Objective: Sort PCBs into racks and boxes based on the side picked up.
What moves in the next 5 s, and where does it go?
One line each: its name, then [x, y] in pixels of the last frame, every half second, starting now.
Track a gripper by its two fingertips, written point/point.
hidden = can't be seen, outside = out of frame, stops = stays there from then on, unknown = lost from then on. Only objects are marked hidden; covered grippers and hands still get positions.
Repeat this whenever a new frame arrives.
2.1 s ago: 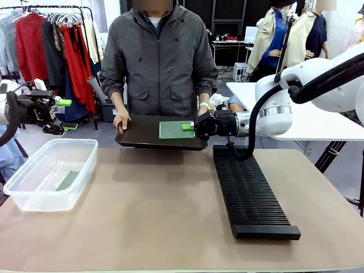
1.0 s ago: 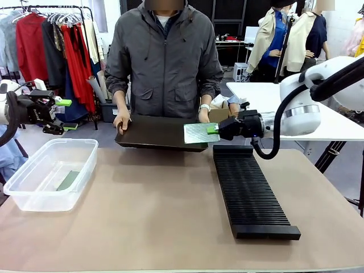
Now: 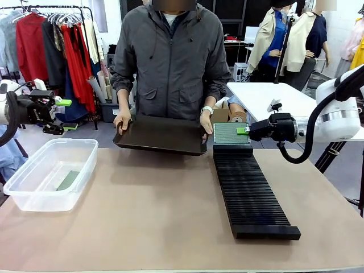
green circuit board: [232, 134] [239, 134] [248, 140] [247, 144] [243, 149] [239, 153] stops
black tray: [161, 135] [160, 136] [159, 136] [159, 136] [158, 135] [157, 135] [156, 134] stops
robot's right gripper: [237, 132]/[237, 132] [243, 132]/[244, 132] [254, 139]/[255, 139] [254, 143]/[254, 143] [247, 145]/[247, 146] [243, 152]/[244, 152] stops

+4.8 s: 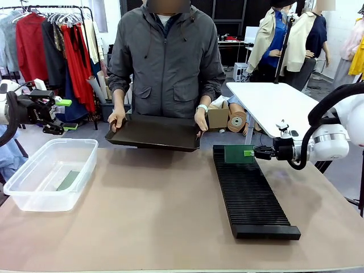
robot's right gripper: [243, 153]/[243, 153] [243, 154]/[243, 154] [242, 154]/[242, 154] [243, 154]/[243, 155] [243, 155]/[243, 155] [243, 156]/[243, 156] [243, 156]/[244, 156] [245, 157]/[247, 160] [247, 155]/[250, 161] stops

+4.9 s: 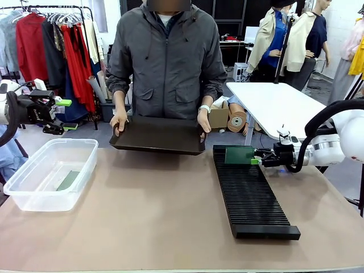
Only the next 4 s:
robot's right gripper: [247, 155]/[251, 161] [247, 155]/[251, 161] [247, 153]/[251, 160] [250, 143]/[257, 149] [251, 145]/[261, 144] [255, 144]/[268, 131] [265, 142]/[277, 121] stops

